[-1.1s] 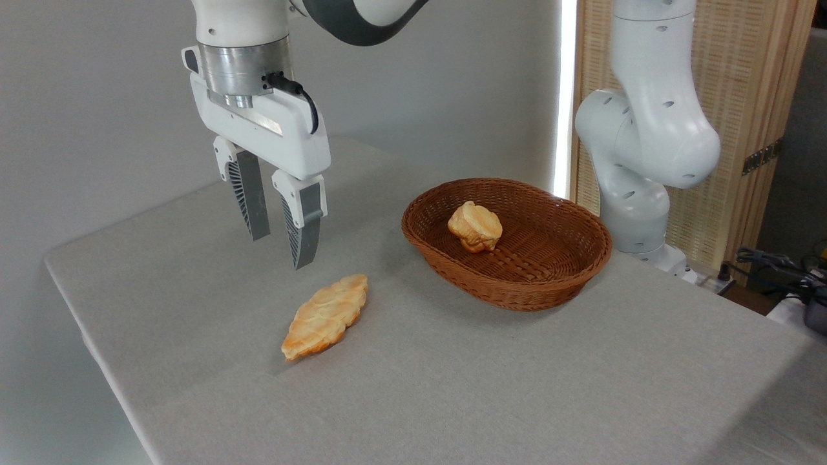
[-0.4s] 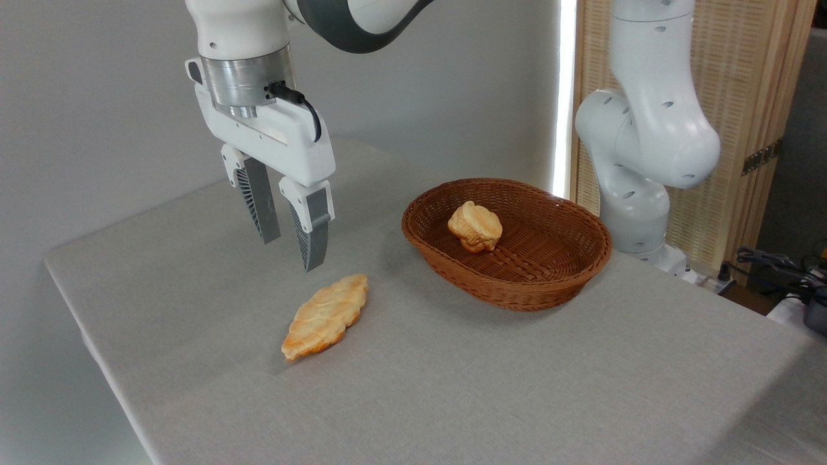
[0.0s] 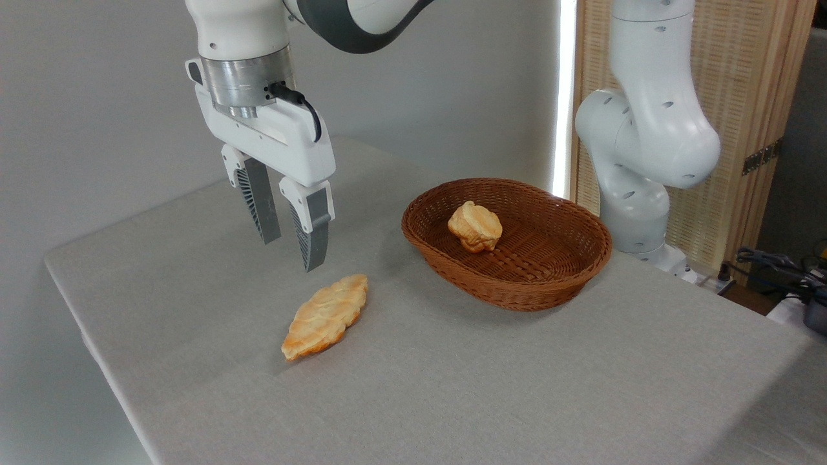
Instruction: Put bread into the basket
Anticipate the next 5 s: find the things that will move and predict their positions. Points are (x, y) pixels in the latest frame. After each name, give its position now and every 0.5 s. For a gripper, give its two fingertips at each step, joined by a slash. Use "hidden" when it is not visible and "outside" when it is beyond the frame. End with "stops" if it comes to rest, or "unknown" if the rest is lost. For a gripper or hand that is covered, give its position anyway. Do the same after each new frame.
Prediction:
leaf-shaped golden bread: (326, 318) (326, 318) (326, 318) (326, 318) (327, 318) (327, 318) (327, 319) (326, 319) (325, 312) (323, 278) (387, 238)
robot gripper: (271, 240)/(314, 269) (293, 257)/(337, 281) (301, 279)/(347, 300) (302, 294)/(346, 313) (307, 303)/(347, 321) (312, 305)/(351, 325) (317, 306)/(355, 326) (318, 305)/(350, 324) (320, 299)/(346, 314) (317, 261)/(345, 278) (380, 220)/(409, 240)

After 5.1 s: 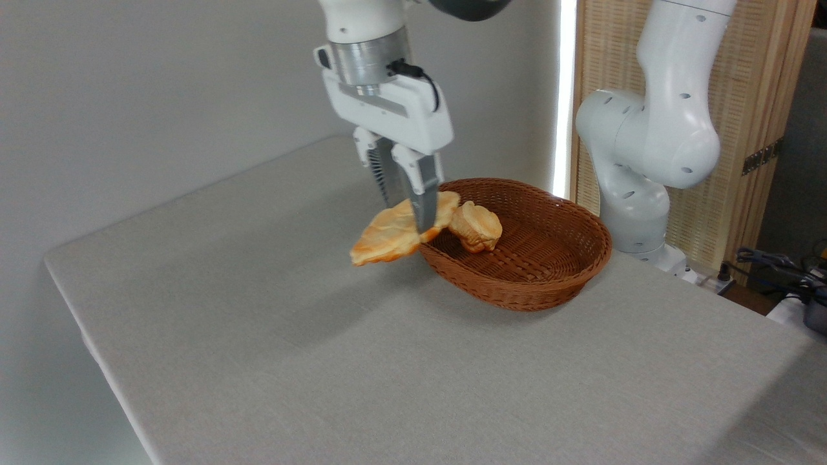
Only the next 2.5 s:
leaf-shaped golden bread: (403, 230) (476, 223) (486, 229) (493, 245) (496, 254) (496, 254)
robot gripper: (395, 212)/(425, 232) (468, 207)/(496, 227) (476, 214)/(508, 235) (475, 214)/(512, 238) (436, 211)/(473, 238) (398, 208)/(433, 236)

